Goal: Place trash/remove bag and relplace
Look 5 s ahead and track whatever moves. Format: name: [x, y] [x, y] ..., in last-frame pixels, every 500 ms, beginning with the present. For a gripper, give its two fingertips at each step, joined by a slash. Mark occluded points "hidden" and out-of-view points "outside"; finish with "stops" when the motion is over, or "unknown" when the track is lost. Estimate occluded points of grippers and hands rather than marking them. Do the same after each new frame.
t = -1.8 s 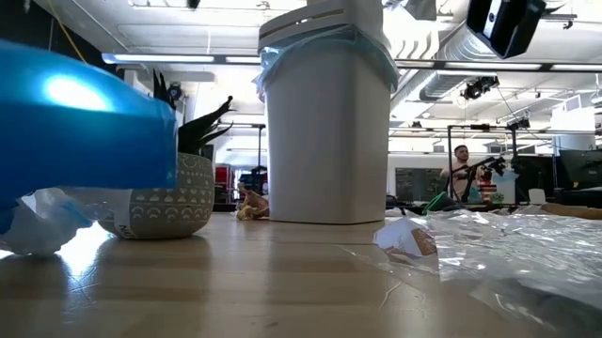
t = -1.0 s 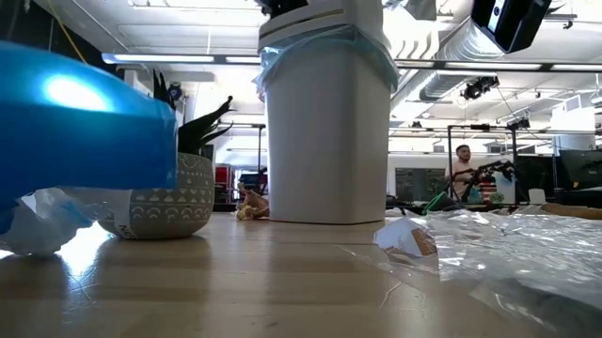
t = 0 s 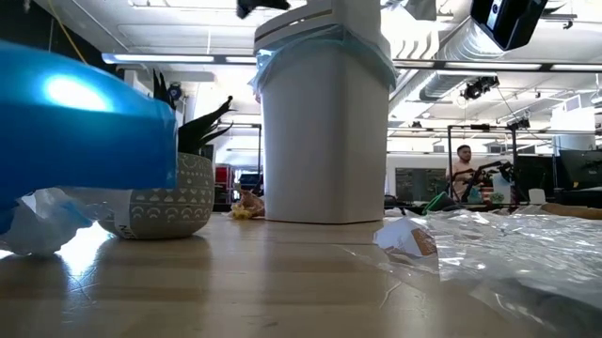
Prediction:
crumpled brown paper: [251, 204] [251, 204] [251, 204] [252, 204] [253, 204] [244, 205] [233, 174] [219, 94] [251, 3] [287, 0] hidden
robot's left gripper: [288, 8]/outside [211, 54]/[211, 46] [227, 154]/[230, 152] [239, 183]/[244, 183] [243, 196]/[248, 199] [243, 196]/[243, 196] [230, 162]/[230, 162] [206, 80]/[206, 80] outside [303, 26]/[303, 26] [304, 12]/[309, 6]

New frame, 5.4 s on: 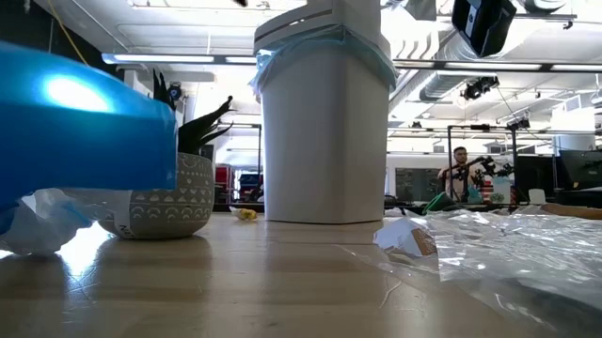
white trash bin with blue liner: [324, 107] [324, 107] [327, 108] [336, 109] [338, 110] stops
small yellow scrap: [245, 214] [245, 214] [245, 214] [245, 214] [247, 214] [250, 213] [232, 187] hidden hidden hidden hidden
blue spray bottle: [75, 130] [75, 130] [75, 130] [75, 130] [76, 132] [76, 140] stops
robot's left gripper: [245, 8]/outside [221, 75]/[218, 69] [242, 157]/[239, 157] [240, 203]/[237, 202] [251, 202]/[248, 202] [247, 225]/[246, 225] [226, 200]/[226, 200] [251, 30]/[251, 30] outside [334, 39]/[337, 33] [316, 32]/[321, 24]
robot's right gripper: outside outside outside outside outside/[356, 2] outside/[355, 3] outside/[356, 3] outside/[355, 1] outside outside/[345, 8] outside/[337, 18]

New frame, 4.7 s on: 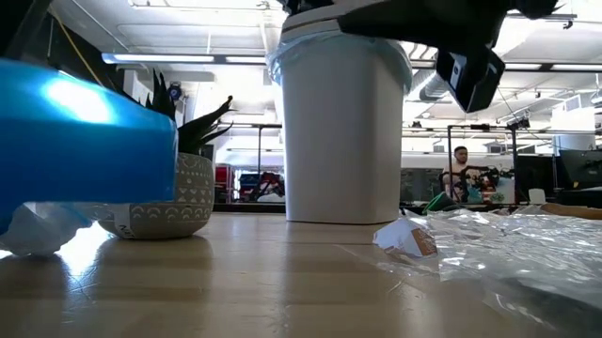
crumpled white and brown wrapper: [406, 238] [406, 238] [406, 238] [406, 238] [406, 238] [406, 238] [406, 238] [407, 238] [396, 238] [384, 238] [384, 238]
silver foil sheet: [522, 246] [522, 246] [522, 246] [522, 246] [522, 246] [522, 246] [522, 246] [523, 247] [516, 246] [510, 245] [510, 245]
clear plastic wrapper: [531, 268] [531, 268] [531, 268] [531, 268] [531, 268] [531, 268] [531, 268] [538, 258] [547, 190] [555, 122] [508, 77]
robot's left gripper: [334, 28]/[339, 18] [304, 54]/[309, 47] [300, 15]/[306, 7] outside [203, 17]/outside [241, 28]/[225, 1] outside outside outside outside outside
robot's right gripper: outside/[337, 26] outside/[334, 3] outside outside outside outside outside outside outside [560, 134]/[558, 135] [480, 86]/[480, 86]

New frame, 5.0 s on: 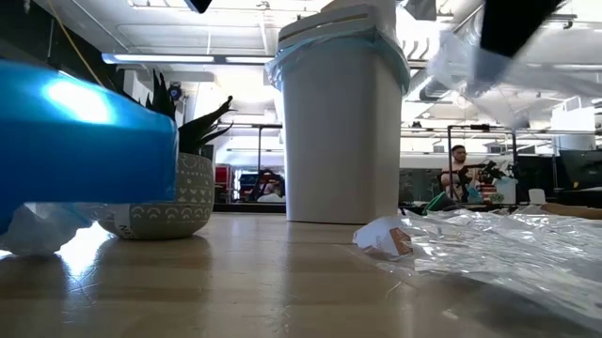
clear plastic wrapper: [508, 77] hidden hidden [348, 2] hidden hidden hidden hidden hidden hidden hidden
robot's right gripper: [480, 86]/[480, 86] outside outside outside [331, 43]/[331, 43] [328, 63]/[328, 63] [324, 59]/[331, 62] [330, 6]/[341, 13] outside outside/[433, 21] [477, 119]/[478, 142]

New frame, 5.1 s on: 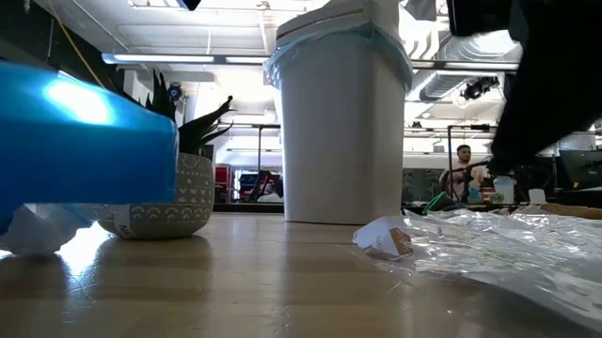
crumpled white and brown wrapper: [384, 238] [382, 238] [363, 240] [343, 238] stops
silver foil sheet: [510, 245] [509, 245] [498, 244] stops
translucent plastic bag: [546, 269] [549, 269] [522, 255] [450, 154] [411, 101] hidden hidden hidden hidden hidden hidden
clear plastic film: [493, 253] [492, 254] [480, 255] [474, 252] [478, 246] stops
robot's right gripper: [492, 159]/[491, 177] [554, 223]/[549, 228] [513, 275]/[514, 270] [461, 227]/[461, 227] [383, 40]/[383, 40] outside [356, 3]/[356, 3] [358, 34]/[358, 34] [352, 34]/[361, 34] outside outside

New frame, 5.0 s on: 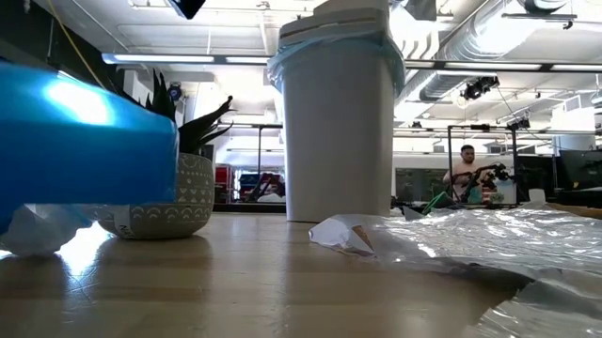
clear plastic film: [478, 246] [478, 246] [478, 246] [465, 197] hidden hidden hidden hidden hidden hidden hidden
robot's left gripper: outside outside outside outside outside outside [251, 5]/outside [227, 9]/outside [200, 38]/[193, 25] [191, 65]/[183, 53] outside
robot's right gripper: outside [478, 155]/[477, 171] [490, 294]/[490, 287] [459, 254]/[459, 254] [392, 54]/[392, 54] outside outside outside [346, 27]/[346, 27] [343, 41]/[348, 42] [324, 15]/[333, 19]

